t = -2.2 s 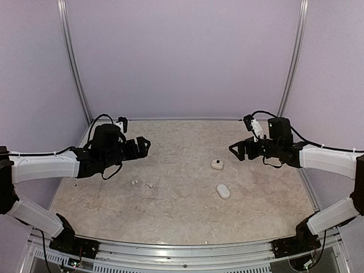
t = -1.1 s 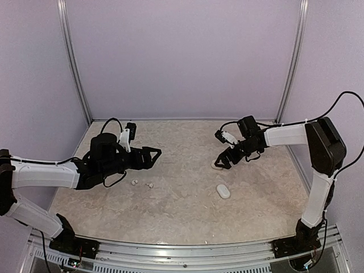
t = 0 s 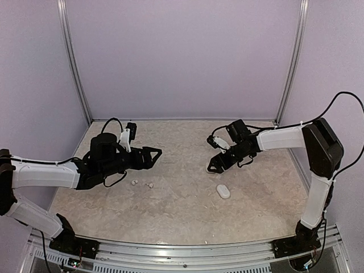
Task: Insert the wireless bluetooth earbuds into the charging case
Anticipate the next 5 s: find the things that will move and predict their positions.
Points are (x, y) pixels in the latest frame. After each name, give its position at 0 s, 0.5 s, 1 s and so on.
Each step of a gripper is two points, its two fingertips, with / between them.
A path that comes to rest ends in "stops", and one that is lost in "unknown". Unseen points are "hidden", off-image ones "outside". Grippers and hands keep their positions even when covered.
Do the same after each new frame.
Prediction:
cream earbud charging case: (212, 167) hidden hidden (208, 168) (195, 166) (189, 166) (188, 167) (188, 168) (188, 168) (184, 169) (180, 171)
robot's left gripper: (144, 151)/(161, 152) (144, 152)/(160, 153) (146, 152)/(162, 153) (145, 152)/(161, 153) (150, 154)/(162, 153) (171, 168)/(177, 168) (178, 170)/(182, 169) (182, 167)/(185, 166) (182, 166)/(184, 166) (176, 165)/(178, 166) (176, 173)/(176, 178)
robot's right gripper: (208, 170)/(219, 163) (204, 171)/(214, 160) (206, 174)/(212, 164) (208, 175)/(213, 166) (195, 173)/(199, 161) (186, 174)/(190, 160) (185, 171)/(190, 156) (183, 173)/(187, 158) (183, 173)/(187, 157) (189, 175)/(199, 148) (201, 181)/(209, 152)

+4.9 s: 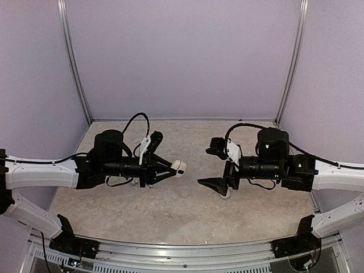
cream earbud charging case: (179, 168) (185, 178) (192, 183) (198, 187) (200, 189) stops
robot's left gripper: (174, 168)/(175, 172) (182, 176)/(183, 182) (188, 181)/(188, 188) (193, 184)/(193, 191) (195, 186)/(195, 193) (196, 186)/(196, 194) (195, 179)/(196, 194) (195, 173)/(197, 190) (197, 176)/(199, 192) (193, 173)/(194, 188) (187, 162)/(190, 177)
robot's right gripper: (199, 181)/(207, 152) (201, 191)/(206, 163) (206, 201)/(205, 171) (202, 202)/(200, 179) (201, 202)/(199, 187) (200, 200)/(199, 190) (200, 197)/(199, 190) (201, 196)/(200, 189) (202, 195)/(201, 187) (202, 194)/(201, 187) (204, 199)/(202, 192)

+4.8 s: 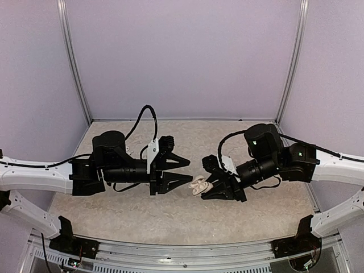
cream earbud charging case: (201, 186) (203, 189) (203, 189) (203, 190) (203, 190) (205, 190) (210, 192) (215, 193) stops
robot's left gripper: (189, 163)/(192, 178) (179, 163)/(183, 178) (191, 171)/(194, 184) (192, 167)/(195, 179) (191, 171)/(193, 184) (194, 174)/(197, 185) (181, 166)/(184, 182) (153, 158)/(162, 166) (148, 171)/(156, 180) (152, 178)/(156, 187) (151, 175)/(156, 181)
robot's right gripper: (202, 197)/(201, 190) (205, 199)/(204, 192) (204, 200)/(203, 192) (205, 201)/(203, 194) (205, 201)/(203, 193) (206, 201)/(204, 193) (215, 204)/(213, 196) stops

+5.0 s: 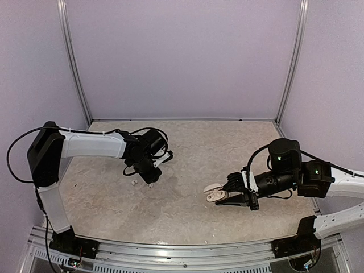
white earbud: (150, 185) (150, 185) hidden hidden hidden hidden hidden (162, 187) stops
robot's left gripper: (151, 174)/(156, 181) (155, 175)/(164, 177) (143, 182)/(155, 181) (148, 182)/(160, 181) (147, 186)/(160, 184) (154, 182)/(166, 181) (160, 178)/(171, 181) (155, 182)/(162, 186) (153, 181)/(159, 186) (158, 185)/(162, 190) (161, 181)/(166, 188)

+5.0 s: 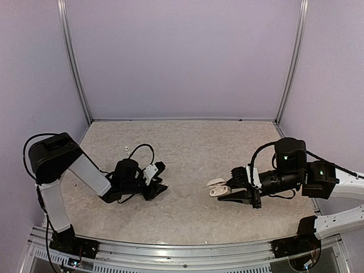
cream earbud charging case: (219, 188) (221, 188) (222, 186) (222, 186) (222, 186) (220, 185) (217, 179) (215, 171) (210, 179) (202, 197) (198, 207)
white earbud: (162, 185) hidden hidden hidden (175, 193) (179, 191) (179, 195) (182, 194) (183, 194) (177, 212) hidden
robot's left gripper: (161, 181)/(166, 188) (163, 179)/(167, 184) (163, 181)/(167, 186) (162, 182)/(165, 187) (167, 192)/(169, 195) (185, 185)/(185, 191) (178, 195)/(176, 201) (178, 191)/(175, 197) (184, 181)/(183, 186) (176, 210)/(174, 216) (177, 216)/(175, 222)
robot's right gripper: (219, 198)/(218, 190) (221, 198)/(220, 190) (222, 197)/(221, 188) (222, 197)/(221, 188) (222, 197)/(221, 188) (222, 195)/(221, 186) (217, 189)/(218, 181) (214, 181)/(214, 173) (207, 190)/(206, 181) (204, 209)/(202, 201) (202, 219)/(199, 213)

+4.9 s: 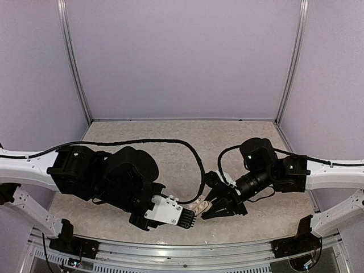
cream earbud charging case: (199, 206) (195, 210) (194, 214) (193, 216) (192, 216) (191, 217) (190, 221) (190, 224) (189, 228) (188, 233) (187, 237)
robot's left gripper: (177, 215)/(175, 221) (178, 215)/(176, 221) (181, 217)/(178, 223) (182, 220)/(179, 225) (183, 223)/(180, 228) (182, 224)/(179, 229) (182, 226)/(178, 231) (182, 230)/(178, 234) (182, 233)/(179, 238) (183, 239)/(179, 243) (183, 243)/(179, 246)
robot's right gripper: (203, 217)/(200, 210) (200, 222)/(197, 217) (198, 225)/(195, 220) (197, 226)/(194, 221) (197, 227)/(194, 222) (196, 228)/(193, 223) (195, 233)/(192, 228) (195, 234)/(192, 229) (194, 237)/(190, 233) (194, 243)/(190, 238) (193, 246)/(190, 241)

